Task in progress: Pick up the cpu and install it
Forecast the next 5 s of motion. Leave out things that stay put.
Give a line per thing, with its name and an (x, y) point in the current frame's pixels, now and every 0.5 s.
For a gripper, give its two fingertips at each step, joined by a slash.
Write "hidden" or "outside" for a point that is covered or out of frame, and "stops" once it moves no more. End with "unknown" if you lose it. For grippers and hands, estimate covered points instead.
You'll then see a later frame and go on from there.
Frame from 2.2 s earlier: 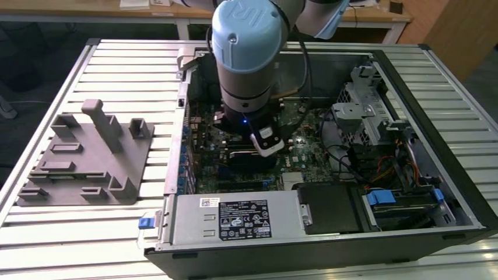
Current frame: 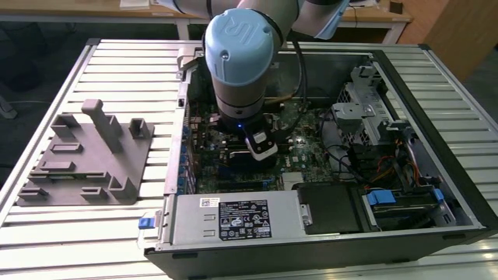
gripper: (241, 137)/(241, 137) (241, 136)/(241, 136) (241, 134)/(241, 134) (242, 133)/(241, 133) (242, 134)/(242, 134) (245, 133)/(245, 133) (248, 132)/(247, 132) (248, 129)/(248, 129) (250, 128)/(249, 128) (252, 128)/(252, 128) (254, 127)/(254, 127)

